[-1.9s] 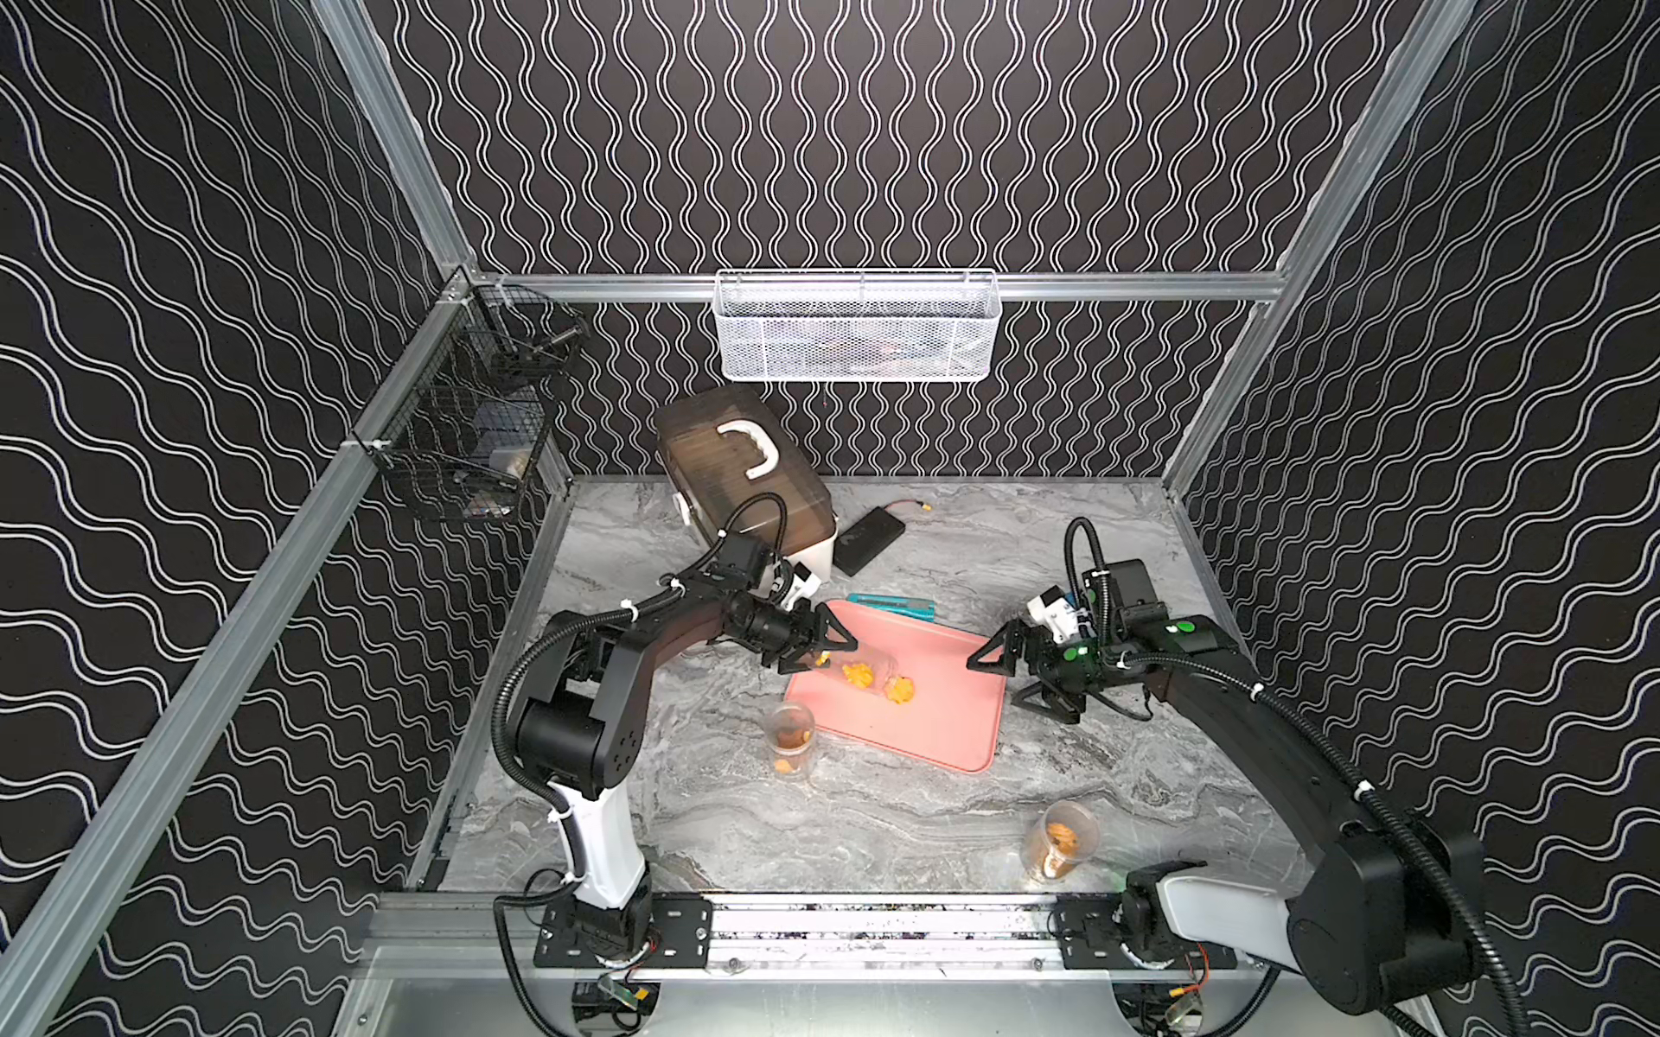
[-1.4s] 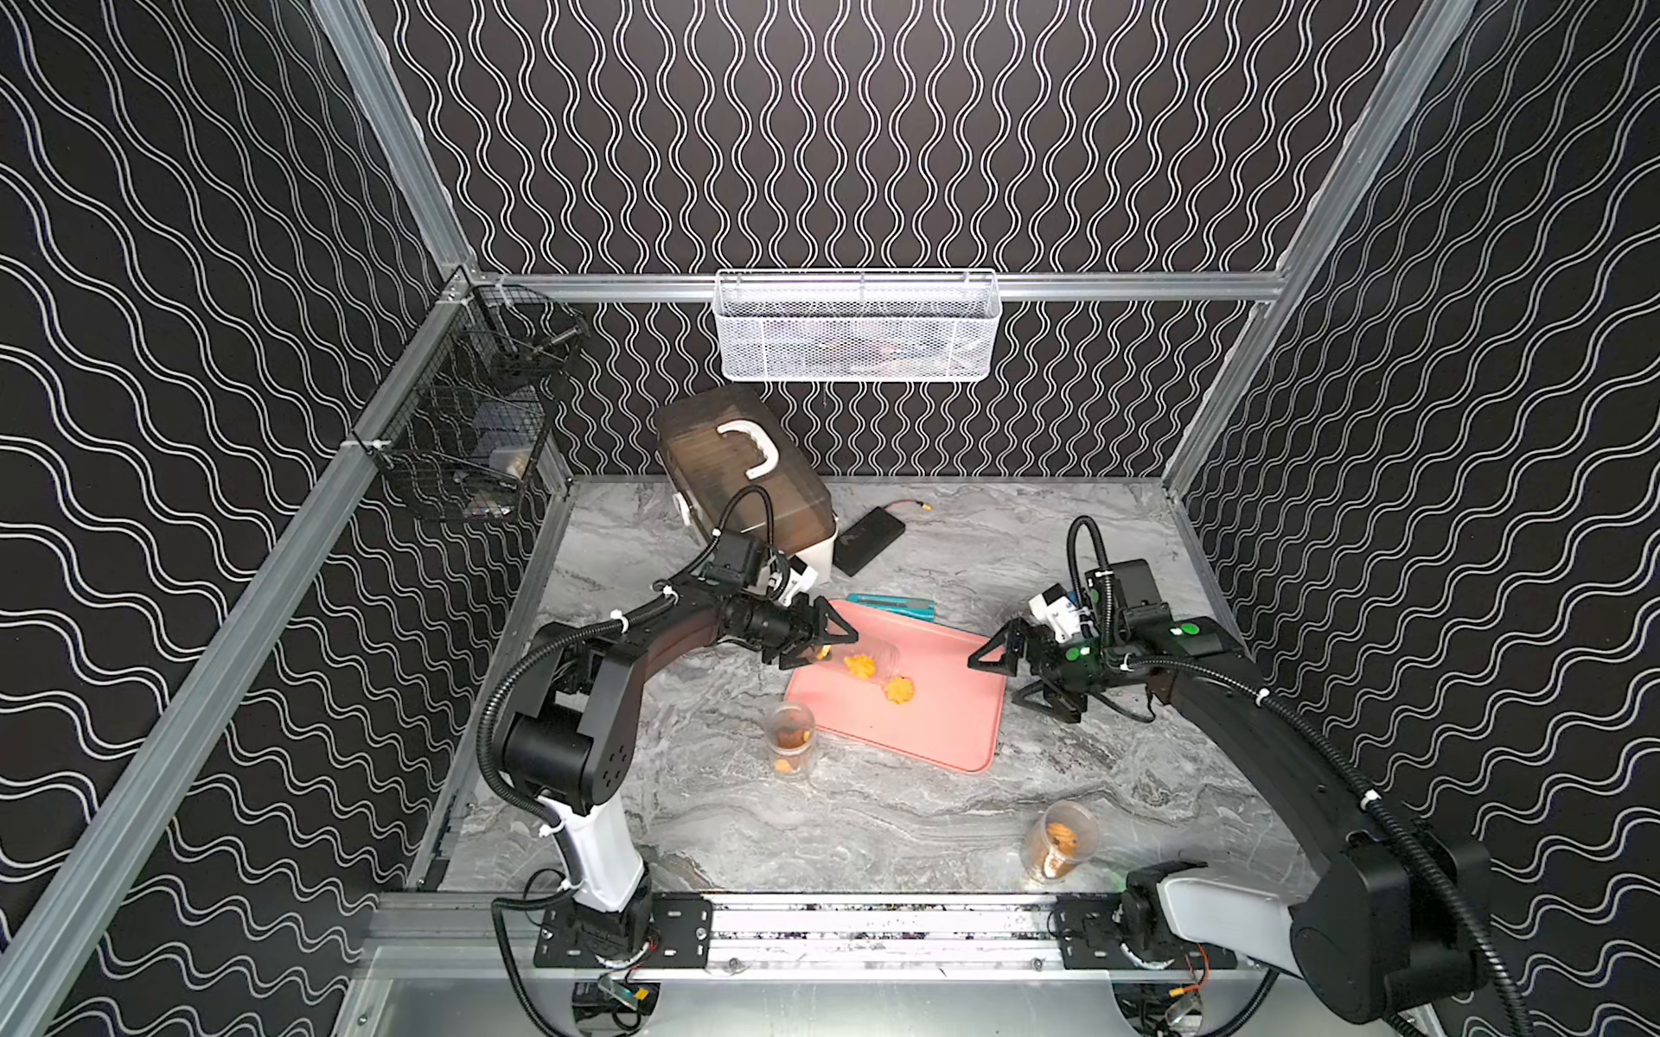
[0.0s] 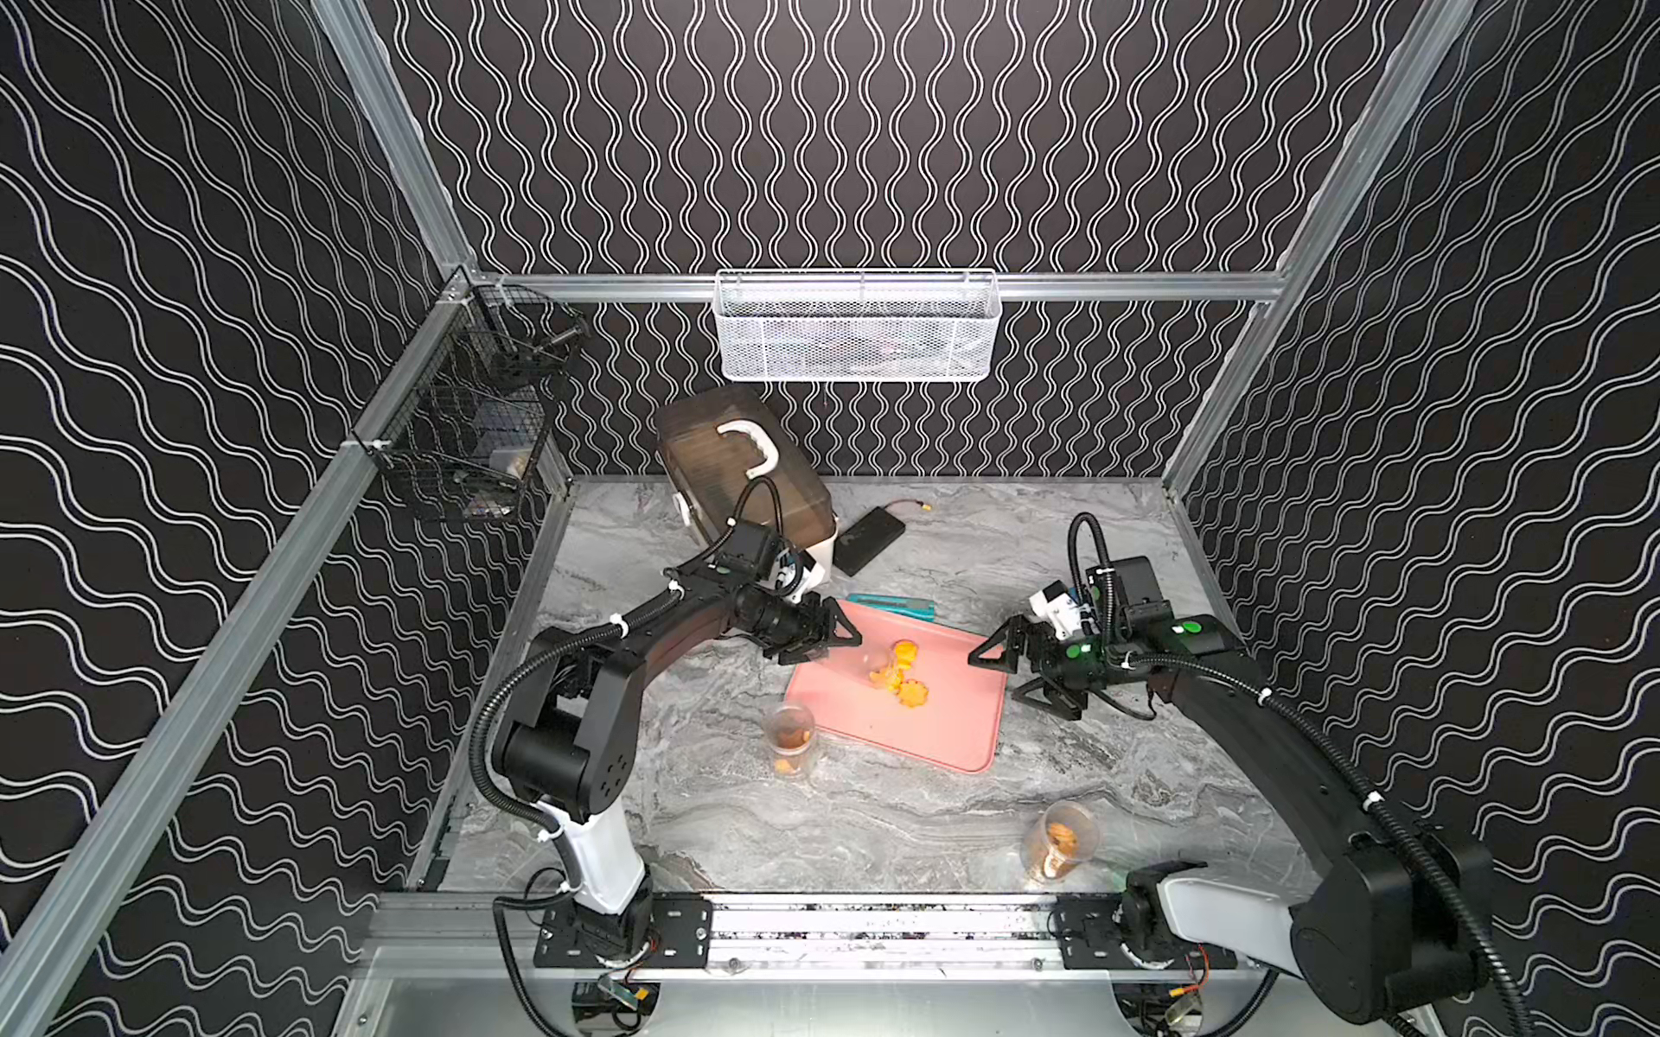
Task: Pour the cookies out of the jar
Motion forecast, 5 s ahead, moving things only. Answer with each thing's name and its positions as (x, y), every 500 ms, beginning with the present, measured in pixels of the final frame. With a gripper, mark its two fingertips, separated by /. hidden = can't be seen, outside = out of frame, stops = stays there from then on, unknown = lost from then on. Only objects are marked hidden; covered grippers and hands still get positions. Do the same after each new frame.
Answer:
slim clear plastic jar: (853, 653) (852, 649) (854, 638) (858, 625) (861, 613) (864, 601) (870, 592) (874, 585) (882, 583) (895, 590) (908, 596)
robot's left gripper: (830, 652)/(859, 639) (823, 646)/(855, 637) (823, 637)/(857, 630) (828, 620)/(860, 612) (817, 611)/(842, 596) (823, 600)/(842, 581) (829, 598)/(843, 575) (835, 593)/(842, 569) (865, 596)/(868, 572) (887, 602)/(890, 580) (894, 605)/(897, 584)
robot's right gripper: (969, 659)/(1012, 695) (969, 660)/(1012, 695) (969, 660)/(1012, 695) (969, 655)/(1012, 690) (974, 640)/(1016, 673) (975, 610)/(1010, 646) (971, 599)/(995, 640) (969, 592)/(981, 635) (965, 585)/(970, 627) (944, 589)/(948, 628) (941, 589)/(944, 623)

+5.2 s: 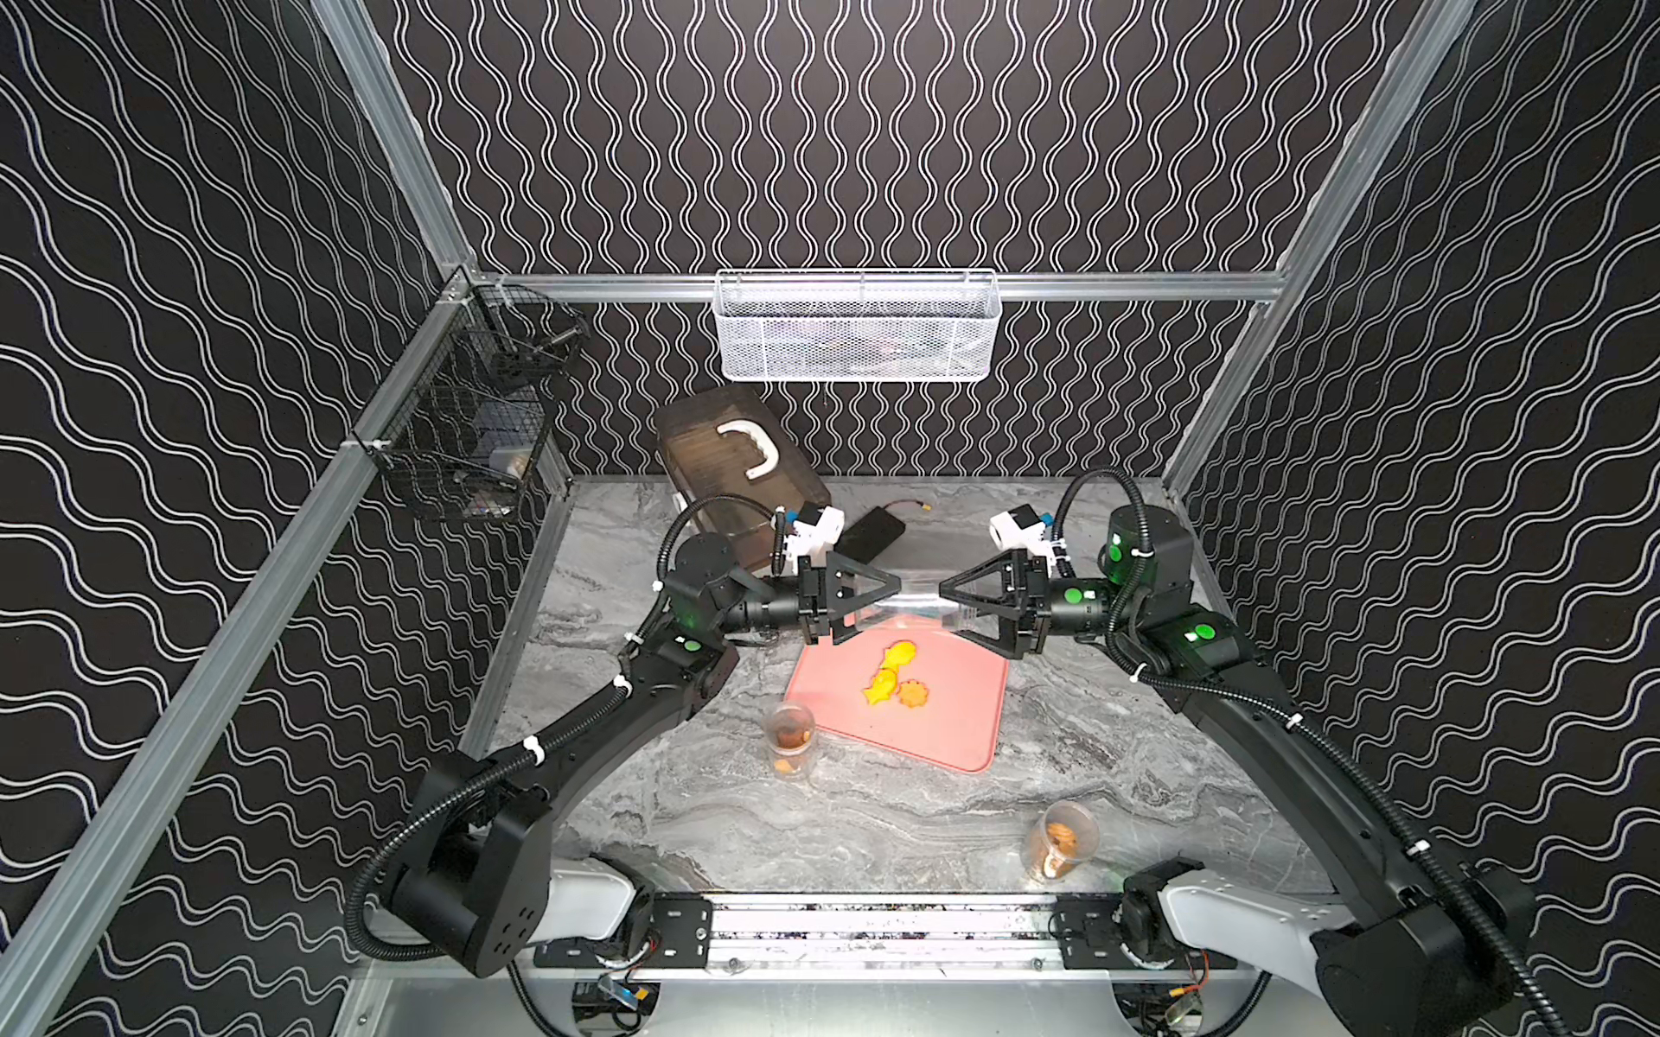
slim clear plastic jar: (913, 599) (913, 599) (918, 601) (919, 603) (920, 604) (921, 604) (924, 606) (956, 612) (1006, 620) (1045, 628) (1045, 629)
robot's left gripper: (896, 607)/(898, 585) (898, 608)/(899, 587) (900, 612)/(901, 591) (900, 615)/(903, 594) (900, 614)/(902, 595) (900, 615)/(902, 596) (897, 627)/(904, 596) (823, 592)/(845, 566) (746, 634)/(801, 627) (740, 653)/(796, 649) (748, 656)/(803, 654)
robot's right gripper: (941, 589)/(943, 622) (940, 589)/(942, 621) (940, 588)/(942, 620) (940, 587)/(942, 619) (942, 585)/(942, 617) (942, 591)/(943, 618) (944, 591)/(944, 618) (972, 581)/(976, 609) (1007, 587)/(1036, 611) (1044, 613)/(1088, 626) (1031, 609)/(1076, 612)

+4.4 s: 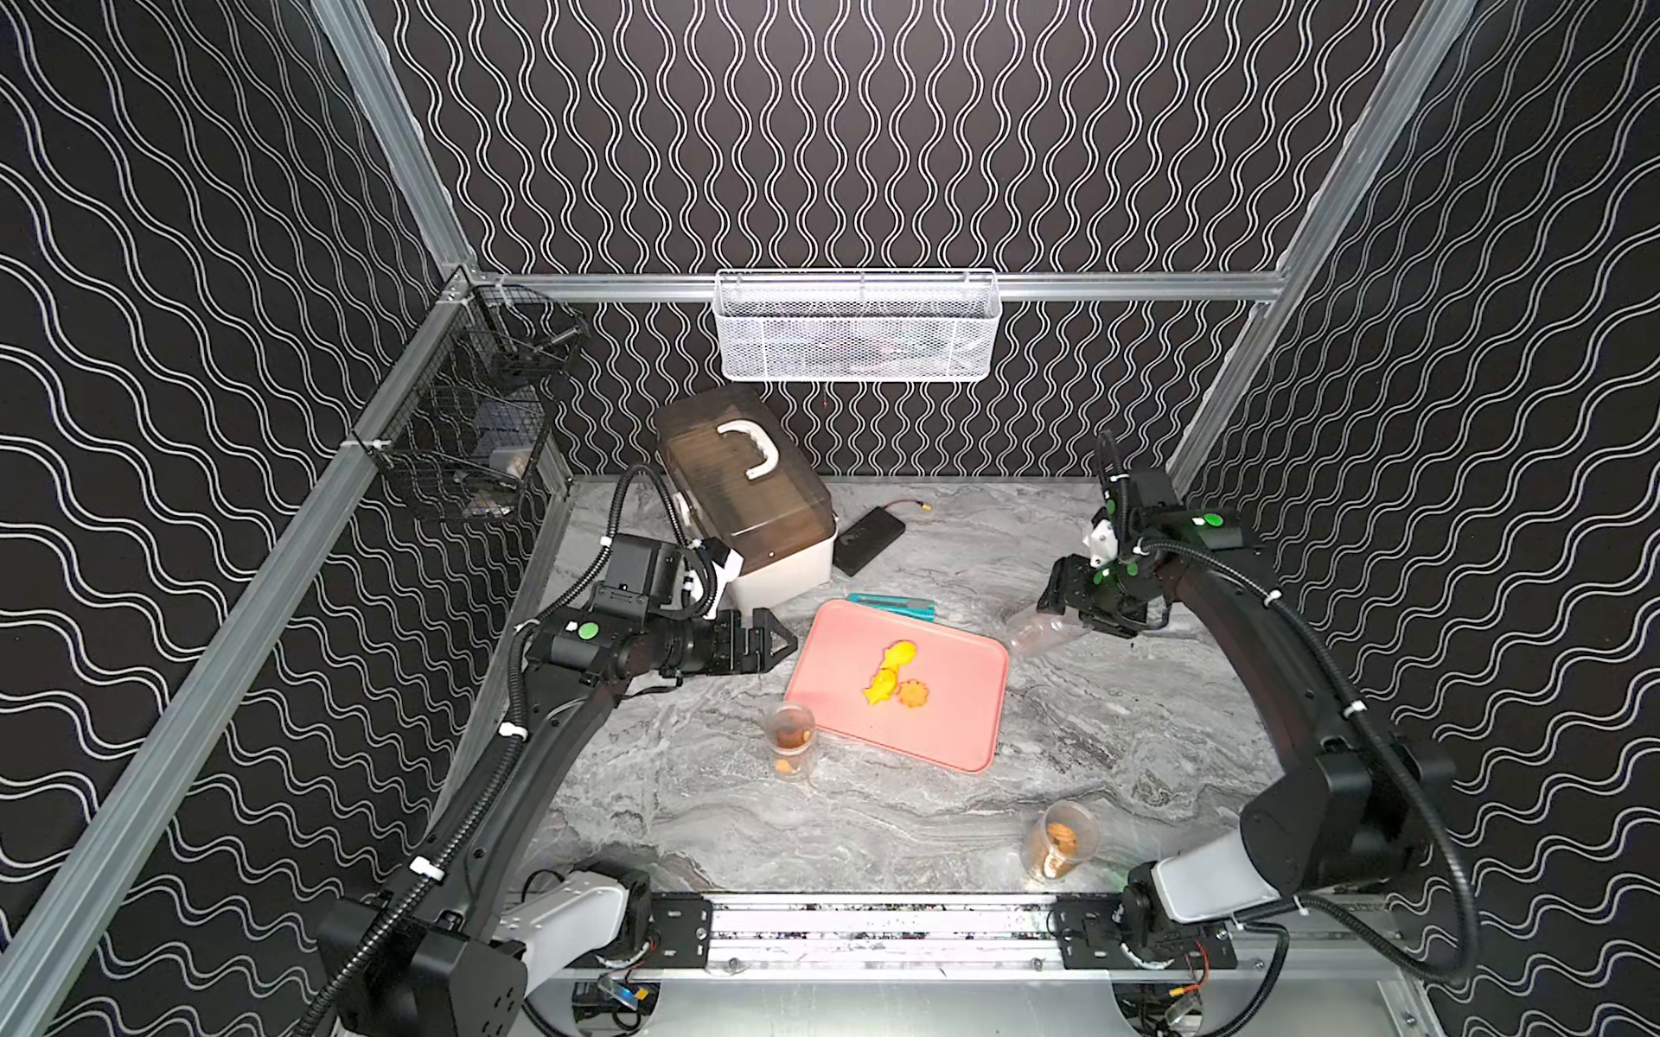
robot's left gripper: (740, 649)/(796, 644) (747, 656)/(803, 653) (749, 657)/(804, 655) (749, 657)/(804, 655) (748, 659)/(803, 656) (747, 659)/(803, 657) (753, 665)/(806, 661) (755, 667)/(806, 660) (758, 672)/(806, 662) (768, 678)/(811, 663) (774, 686)/(814, 667)
robot's right gripper: (1039, 608)/(1083, 623) (1032, 608)/(1078, 613) (1025, 621)/(1070, 625) (1023, 627)/(1069, 629) (1020, 630)/(1069, 633) (1015, 632)/(1071, 635) (1013, 621)/(1082, 626) (1033, 599)/(1108, 607) (1034, 587)/(1110, 599) (1004, 617)/(1079, 627) (999, 668)/(1076, 676)

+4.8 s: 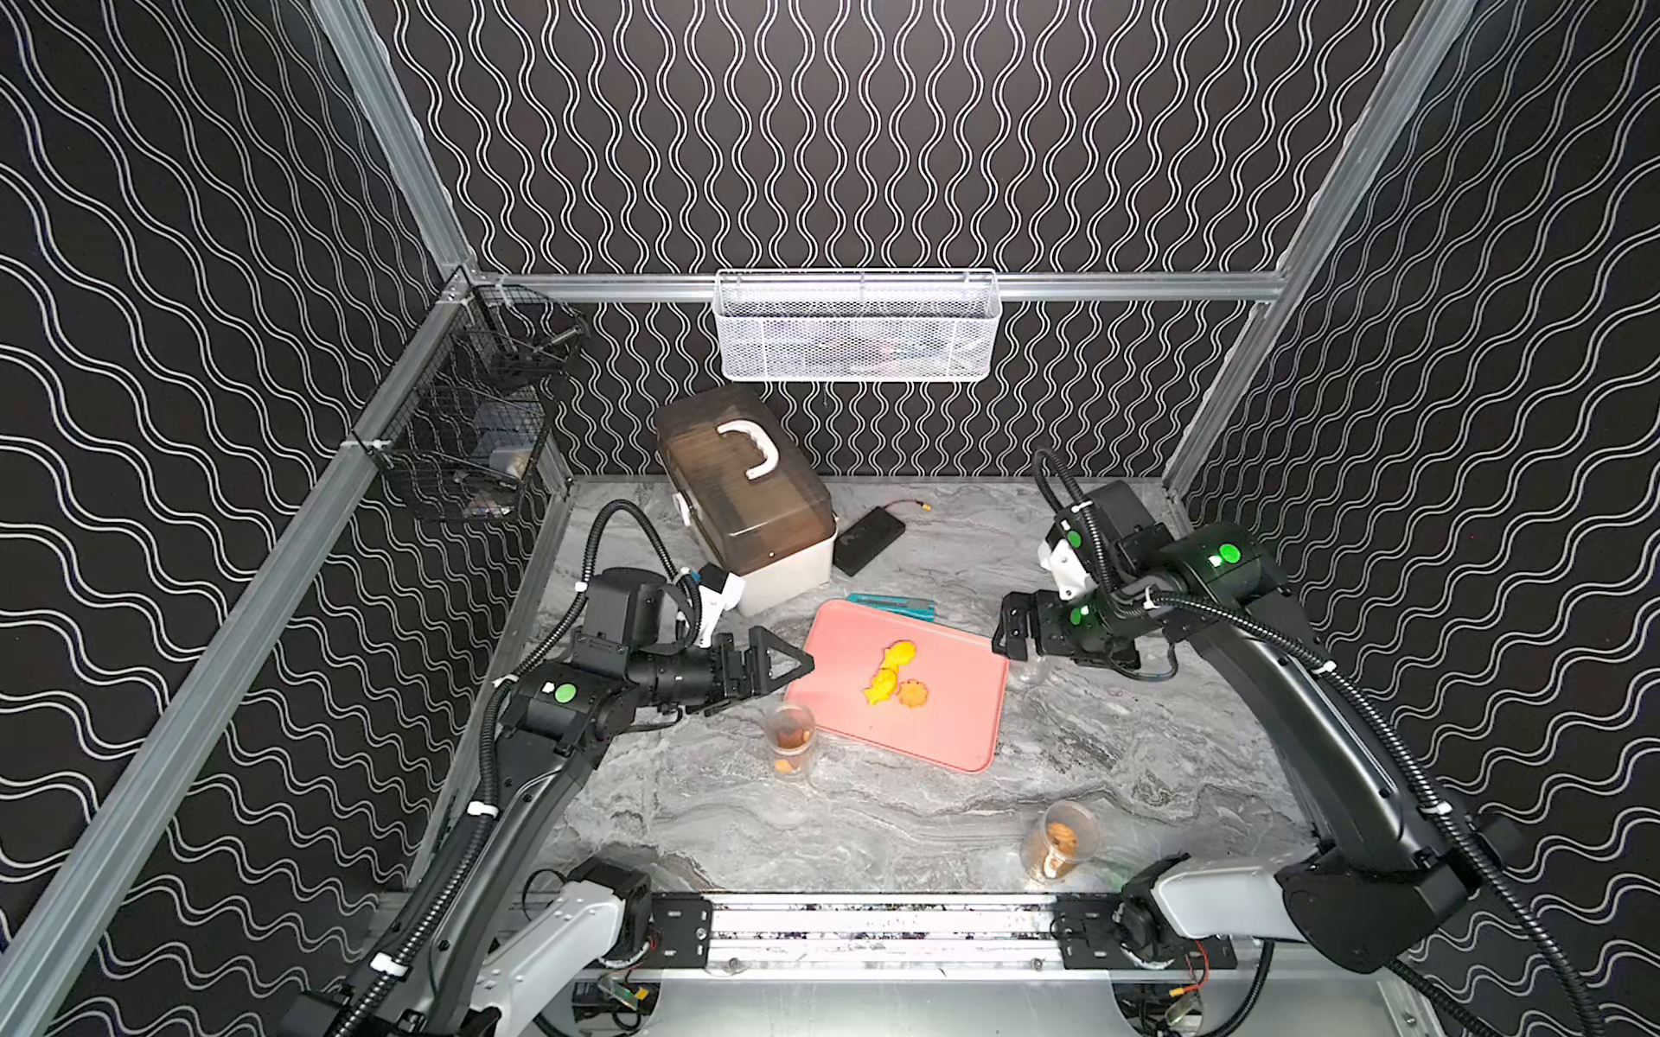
wide clear cookie jar: (1058, 843) (1058, 843) (1058, 843) (1058, 843) (1058, 843) (1058, 843) (1057, 843) (1052, 842) (1045, 837) (1040, 809) (1025, 767)
robot's right gripper: (996, 645)/(1072, 653) (1008, 719)/(1089, 725) (1026, 777)/(1114, 787) (1025, 815)/(1111, 829) (1027, 826)/(1099, 838) (1031, 835)/(1100, 846) (1027, 841)/(1093, 852) (1029, 842)/(1087, 851) (1025, 833)/(1081, 842) (1019, 812)/(1075, 821) (1008, 773)/(1064, 781)

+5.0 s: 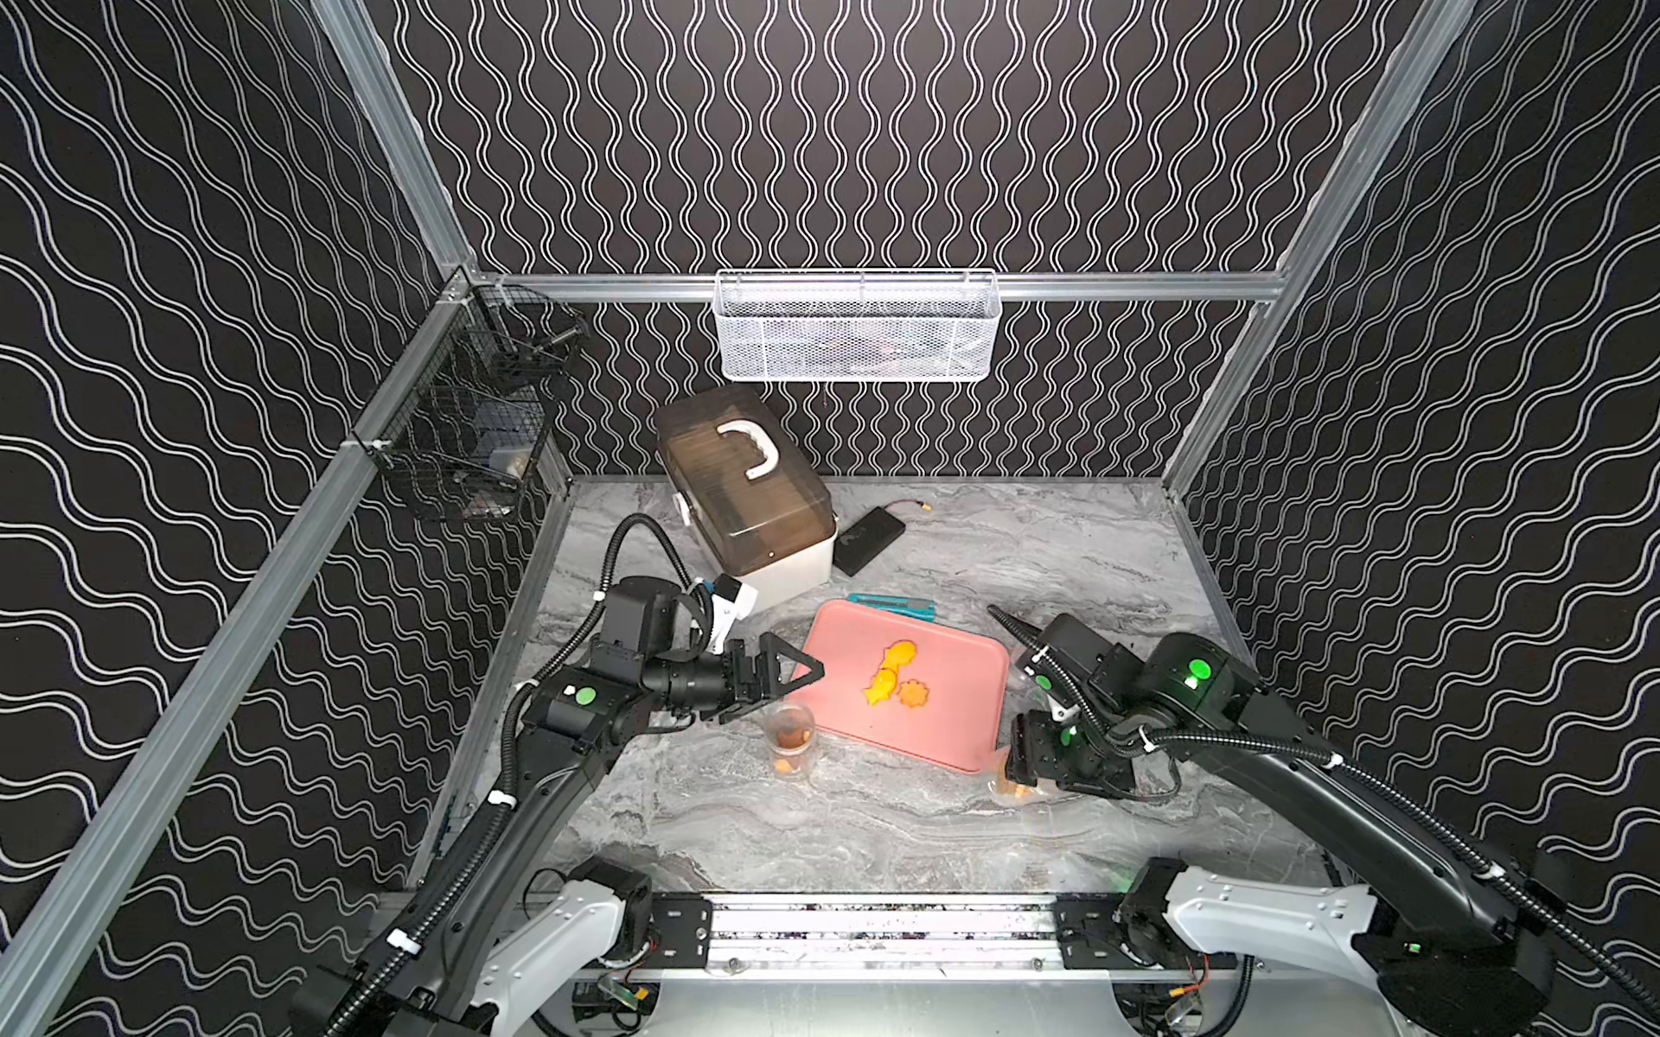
wide clear cookie jar: (1025, 767) (1001, 716) (981, 672) (972, 661) (963, 650) (949, 618) (938, 572) stops
robot's left gripper: (784, 690)/(823, 671) (788, 676)/(825, 658) (794, 660)/(827, 640) (811, 633)/(831, 608) (814, 637)/(828, 608) (818, 623)/(818, 582) (854, 621)/(851, 578) (884, 600)/(879, 558) (909, 600)/(905, 557) (917, 591)/(912, 550) (918, 589)/(914, 554)
robot's right gripper: (1008, 773)/(1064, 781) (1003, 723)/(1059, 730) (979, 667)/(1028, 673) (945, 611)/(986, 615) (941, 611)/(979, 622) (952, 573)/(978, 602) (950, 528)/(962, 566) (944, 523)/(954, 561) stops

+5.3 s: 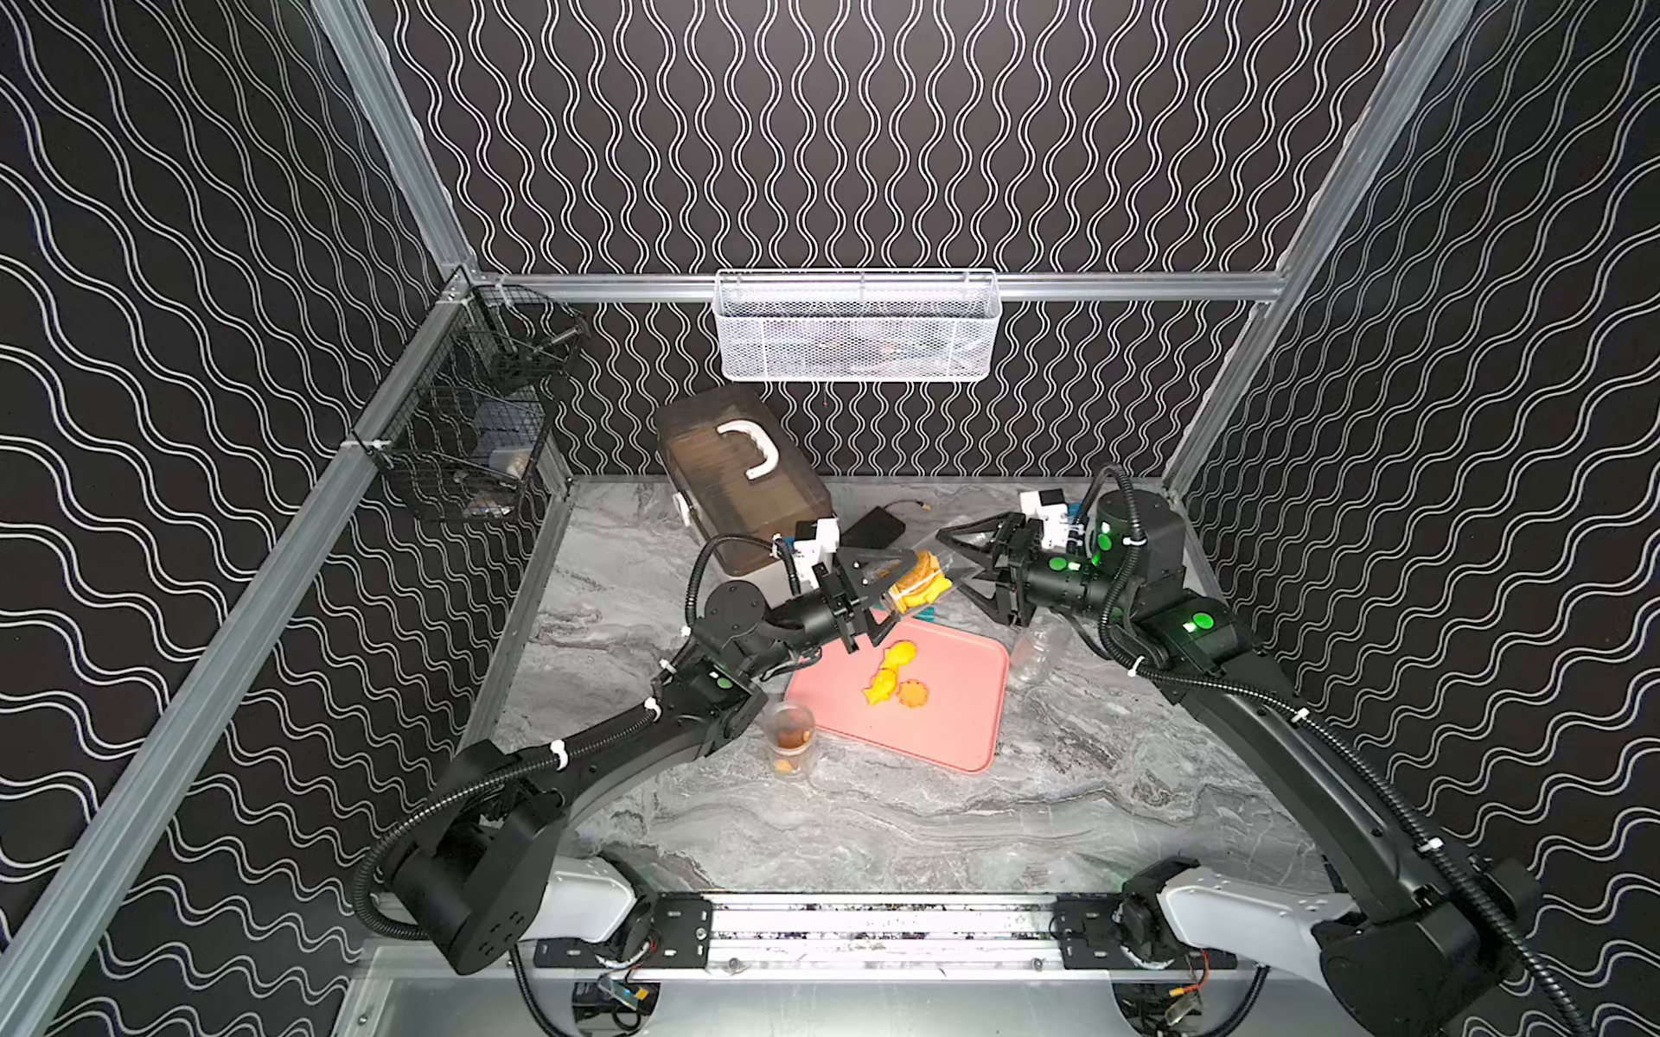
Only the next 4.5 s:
wide clear cookie jar: (931, 576) (932, 578) (933, 580) (919, 589) (894, 603) (879, 614) stops
robot's left gripper: (918, 589)/(914, 557) (916, 588)/(913, 560) (919, 593)/(917, 565) (878, 601)/(881, 573) (864, 604)/(858, 578) (859, 627)/(859, 603) stops
robot's right gripper: (938, 535)/(946, 573) (937, 536)/(945, 576) (936, 526)/(949, 582) (981, 547)/(1004, 596) (973, 584)/(985, 631) (960, 588)/(964, 635) (927, 605)/(932, 645) (923, 612)/(926, 648) (921, 601)/(921, 636) (923, 597)/(923, 635)

